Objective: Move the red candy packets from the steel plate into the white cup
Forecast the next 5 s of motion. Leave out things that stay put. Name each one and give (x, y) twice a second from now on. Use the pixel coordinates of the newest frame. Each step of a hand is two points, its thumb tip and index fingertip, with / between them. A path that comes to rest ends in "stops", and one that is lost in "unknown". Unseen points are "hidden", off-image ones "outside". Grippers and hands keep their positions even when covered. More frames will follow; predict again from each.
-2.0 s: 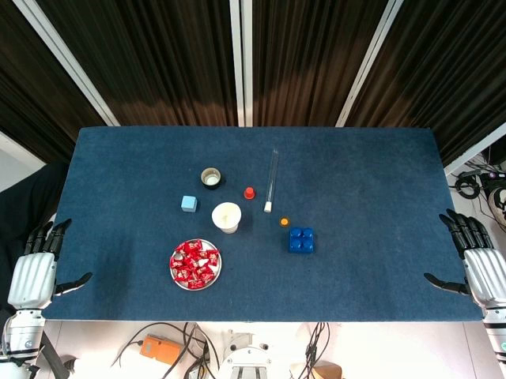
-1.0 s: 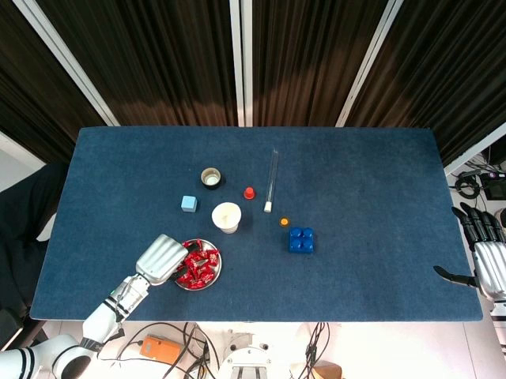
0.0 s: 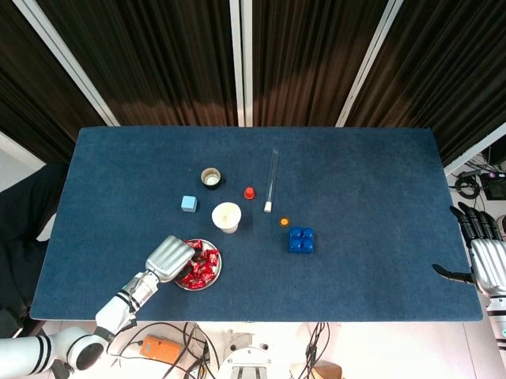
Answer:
red candy packet: (195, 263) (214, 238) (230, 221) (224, 223) stops
red candy packet: (193, 246) (193, 246) (193, 246) (193, 246) (193, 246) (193, 246) (194, 246) (195, 246) (207, 231) (230, 219) (229, 223)
left robot hand: (191, 268)/(198, 256) (212, 243)/(218, 231) (229, 225)/(233, 215) (222, 225)/(232, 199) (194, 238)/(203, 211) (184, 255)/(191, 234) (188, 255)/(194, 235) (192, 253)/(196, 238) (204, 237)/(207, 226) (226, 224)/(230, 209) (216, 231)/(224, 201)

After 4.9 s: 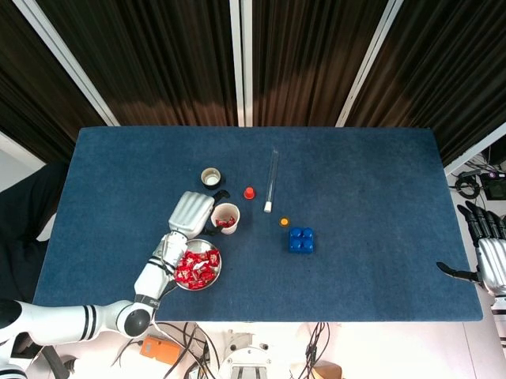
red candy packet: (183, 253) (183, 253) (183, 253) (185, 254) (187, 254) (190, 253) (206, 235) (232, 220) stops
left robot hand: (221, 227)/(229, 196) (194, 247)/(205, 222) (178, 259)/(191, 240) (181, 261)/(194, 243) (183, 260)/(193, 244) (186, 258)/(194, 245) (204, 240)/(206, 229) (230, 226)/(234, 215) (216, 224)/(224, 199) (205, 247)/(215, 224) (209, 260)/(218, 238)

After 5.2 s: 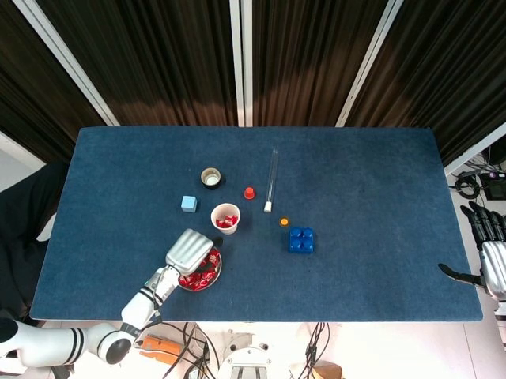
red candy packet: (213, 257) (211, 255) (208, 253) (208, 247) (219, 226) (232, 215) (227, 217) stops
left robot hand: (212, 265)/(221, 242) (208, 262)/(217, 244) (205, 260)/(212, 244) (206, 253)/(211, 240) (219, 232)/(222, 219) (232, 222)/(235, 208) (219, 226)/(226, 203) (197, 242)/(205, 218) (189, 257)/(198, 235) (192, 257)/(202, 237) (192, 257)/(201, 238)

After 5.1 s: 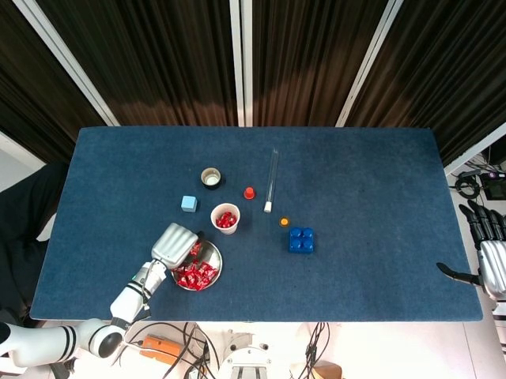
red candy packet: (195, 249) (191, 246) (191, 241) (206, 228) (224, 214) (224, 219) stops
red candy packet: (188, 280) (193, 278) (195, 277) (195, 277) (195, 277) (195, 277) (195, 277) (196, 277) (198, 277) (200, 276) (201, 274)
red candy packet: (210, 272) (213, 267) (213, 264) stops
left robot hand: (191, 257)/(201, 238) (188, 253)/(198, 237) (192, 249)/(198, 236) (209, 236)/(213, 226) (227, 223)/(231, 210) (215, 228)/(223, 203) (192, 247)/(198, 226) (191, 277)/(201, 256) (193, 283)/(205, 262) (195, 281)/(205, 265) (199, 280)/(207, 269)

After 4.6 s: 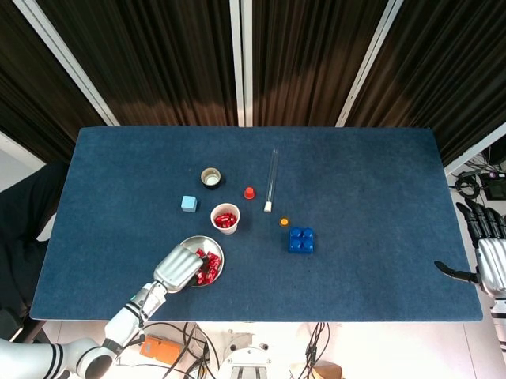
red candy packet: (210, 276) (207, 276) (211, 243) (222, 222) (226, 217) stops
red candy packet: (200, 276) (202, 274) (204, 273) (204, 273) (204, 273) (204, 273) (204, 274) (204, 274) (204, 275) (205, 261) (216, 224)
left robot hand: (195, 281)/(206, 266) (200, 280)/(208, 269) (208, 249)/(212, 237) (219, 229)/(224, 217) (217, 223)/(225, 202) (201, 249)/(210, 228) (200, 274)/(211, 256) (202, 281)/(213, 265) (201, 281)/(210, 266) (202, 267)/(208, 255) (214, 231)/(219, 219)

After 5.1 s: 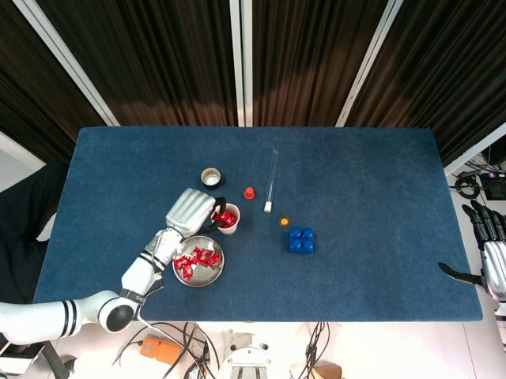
red candy packet: (213, 259) (213, 259) (213, 259) (213, 259) (213, 259) (213, 258) (213, 261) (212, 242) (225, 218) stops
left robot hand: (217, 223)/(222, 211) (219, 221)/(229, 198) (202, 231)/(211, 204) (214, 267)/(225, 242) (211, 269)/(221, 248) (202, 268)/(215, 249) (208, 267)/(214, 254) (207, 248)/(212, 235) (219, 225)/(223, 211) (215, 228)/(220, 208) (197, 240)/(201, 214)

